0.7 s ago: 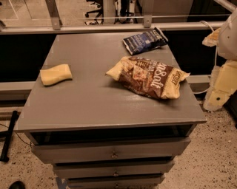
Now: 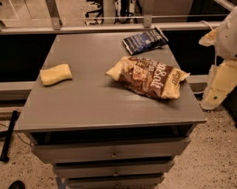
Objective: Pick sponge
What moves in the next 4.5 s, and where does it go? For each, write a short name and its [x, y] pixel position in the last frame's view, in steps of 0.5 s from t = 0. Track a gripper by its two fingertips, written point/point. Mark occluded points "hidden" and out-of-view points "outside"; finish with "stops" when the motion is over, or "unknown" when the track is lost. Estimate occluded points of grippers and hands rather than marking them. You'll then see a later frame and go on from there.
robot gripper: [207, 107]/[200, 43] [167, 104]/[163, 49] [142, 101]/[140, 51] [123, 96]/[124, 50] [106, 90]/[111, 48] [91, 87]/[97, 48] [76, 85]/[82, 49] [65, 83]/[71, 51] [61, 80]/[65, 58] [59, 78]/[62, 63]

